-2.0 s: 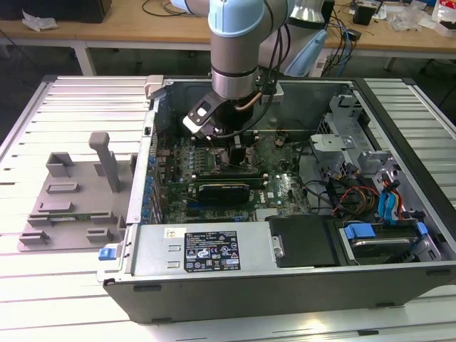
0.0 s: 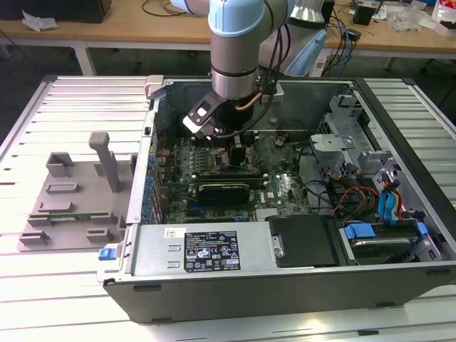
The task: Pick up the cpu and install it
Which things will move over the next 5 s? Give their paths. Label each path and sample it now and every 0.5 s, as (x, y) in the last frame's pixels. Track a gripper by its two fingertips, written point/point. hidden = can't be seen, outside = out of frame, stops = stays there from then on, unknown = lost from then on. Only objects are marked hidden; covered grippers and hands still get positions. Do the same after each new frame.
gripper: (234, 169)/(230, 152) (234, 165)/(230, 149) (234, 163)/(231, 152) (232, 158)/(232, 158) (232, 159)/(232, 159) (233, 160)/(233, 159) (233, 160)/(233, 160) (234, 156)/(233, 155) (235, 145)/(235, 144) stops

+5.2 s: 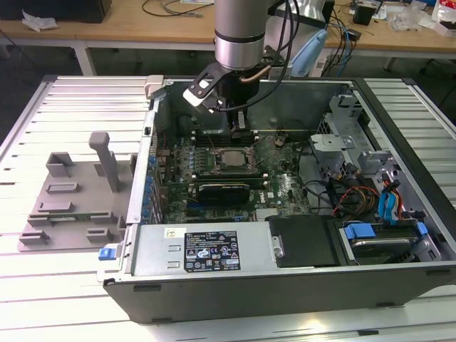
gripper: (235, 144)/(235, 144) (235, 143)/(235, 143) (236, 138)/(236, 138) (240, 138)/(240, 138) (242, 138)/(242, 137) (259, 137)/(259, 137) (267, 137)/(266, 137) (273, 137)/(273, 137) (276, 137)/(276, 137) (280, 138)/(280, 138) (283, 141)/(283, 141)

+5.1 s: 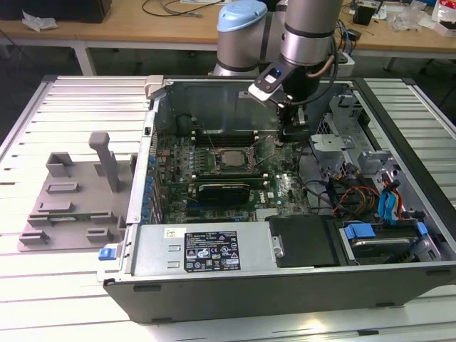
metal CPU socket retention frame: (263, 150) (263, 150) (263, 150) (262, 150) (257, 148) (248, 149) (238, 155) (234, 157) stops
gripper: (283, 142)/(283, 141) (284, 146)/(284, 146) (284, 147)/(284, 147) (280, 147)/(280, 147) (271, 147)/(271, 147) (259, 146)/(259, 146) (252, 146)/(252, 146) stops

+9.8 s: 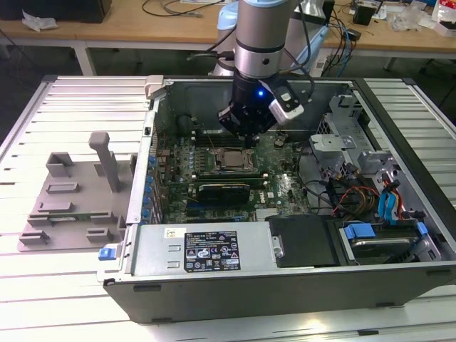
gripper: (246, 148)/(246, 148) (242, 148)/(241, 148) (237, 148)/(237, 148) (234, 149)/(234, 149) (234, 151)/(233, 151) (231, 152)/(231, 152) (228, 154)/(228, 154) (225, 155)/(225, 155) (223, 157)/(223, 157) stops

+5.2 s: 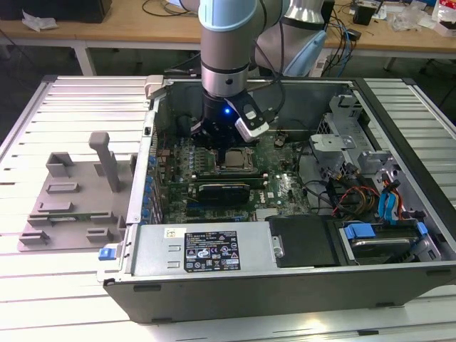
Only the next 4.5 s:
gripper: (222, 160)/(221, 160) (220, 160)/(220, 160) (220, 161)/(220, 161) (220, 162)/(220, 162) (220, 161)/(220, 161) (220, 155)/(220, 155) (223, 155)/(223, 155) (233, 155)/(232, 155) stops

